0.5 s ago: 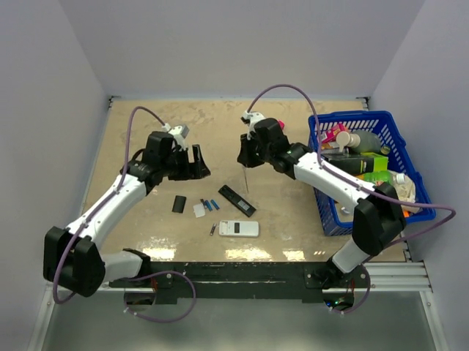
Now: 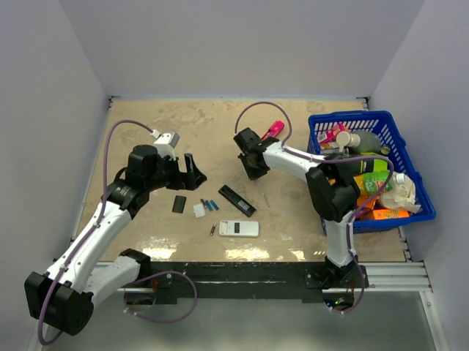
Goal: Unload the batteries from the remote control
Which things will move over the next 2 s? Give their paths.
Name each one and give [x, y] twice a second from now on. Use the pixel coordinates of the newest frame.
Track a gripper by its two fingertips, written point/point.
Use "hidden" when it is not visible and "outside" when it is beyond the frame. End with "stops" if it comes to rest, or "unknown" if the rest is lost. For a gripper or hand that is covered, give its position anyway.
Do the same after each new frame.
robot's left gripper: [185, 175]/[206, 177] [185, 175]/[206, 177] [185, 164]/[205, 168] [178, 149]/[199, 153] [178, 148]/[199, 153]
robot's right gripper: [255, 177]/[257, 176] [252, 179]/[262, 175] [253, 157]/[278, 147] [278, 159]/[302, 151] [276, 160]/[300, 154]

